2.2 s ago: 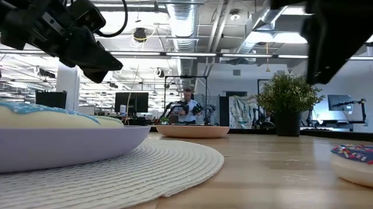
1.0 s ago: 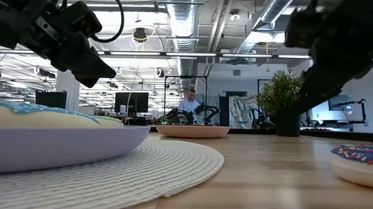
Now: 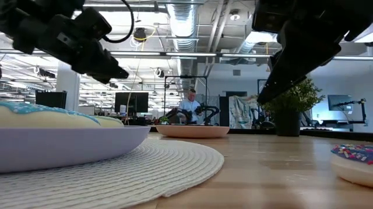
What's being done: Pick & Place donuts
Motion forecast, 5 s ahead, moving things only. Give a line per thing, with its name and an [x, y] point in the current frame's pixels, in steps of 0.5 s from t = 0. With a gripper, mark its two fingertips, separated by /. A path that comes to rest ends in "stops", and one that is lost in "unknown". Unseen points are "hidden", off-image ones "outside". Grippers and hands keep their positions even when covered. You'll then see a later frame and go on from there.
robot's left gripper: [128, 75]/[128, 75] [117, 49]/[117, 49] [95, 39]/[95, 39] [95, 48]/[95, 48] stops
robot's right gripper: [263, 97]/[259, 104] [271, 105]/[268, 111] [271, 105]/[268, 111] [264, 104]/[263, 110] [250, 103]/[253, 111] [250, 102]/[254, 116] [237, 98]/[249, 116] [314, 61]/[298, 77] outside outside/[363, 166] outside/[330, 164]

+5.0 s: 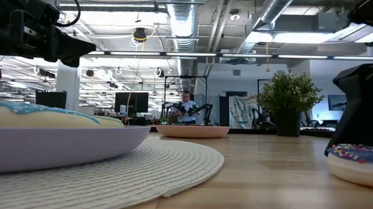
dark blue sprinkled donut: [358, 165] [357, 165] [358, 157] [254, 86] [199, 81] [194, 116] [199, 123] [197, 123] [197, 124] [197, 128] [197, 128]
robot's right gripper: outside/[330, 164] outside/[338, 168] outside/[335, 156] [239, 63]/[240, 72] [182, 82]/[194, 86] [185, 119]/[196, 120] [189, 127]/[200, 127] [189, 127]/[200, 127] [188, 127]/[199, 127] [188, 123]/[201, 122] [233, 90]/[242, 92]

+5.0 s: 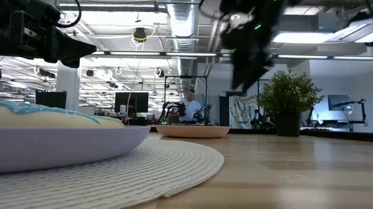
robot's right gripper: [233, 90]/[242, 92] [371, 63]/[370, 75] outside outside outside outside outside outside outside outside outside

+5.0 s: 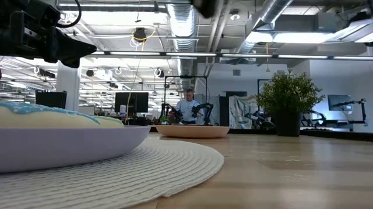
white iced donut with blue sprinkles: hidden hidden [36, 62] [35, 68] [30, 62] [28, 92] stops
robot's right gripper: outside [57, 35]/[72, 48] [53, 73]/[70, 84] [53, 76]/[69, 85] [41, 68]/[63, 82] [30, 61]/[69, 85] [32, 16]/[70, 56] [172, 3]/[177, 27] [259, 7]/[249, 20] outside outside

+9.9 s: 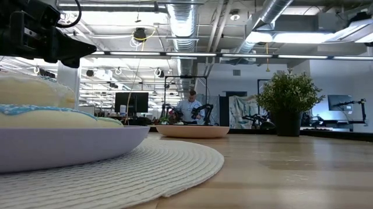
pale donut with orange base: hidden hidden [345, 83] [203, 50] [211, 115] [215, 123] [209, 126] [205, 128] stops
robot's right gripper: outside outside [326, 87]/[334, 95] [191, 47]/[200, 58] [201, 120]/[211, 120] [208, 126]/[217, 126] [205, 134]/[215, 134] [194, 130]/[205, 131] [193, 126]/[206, 128] [196, 99]/[208, 102] [240, 78]/[244, 85]

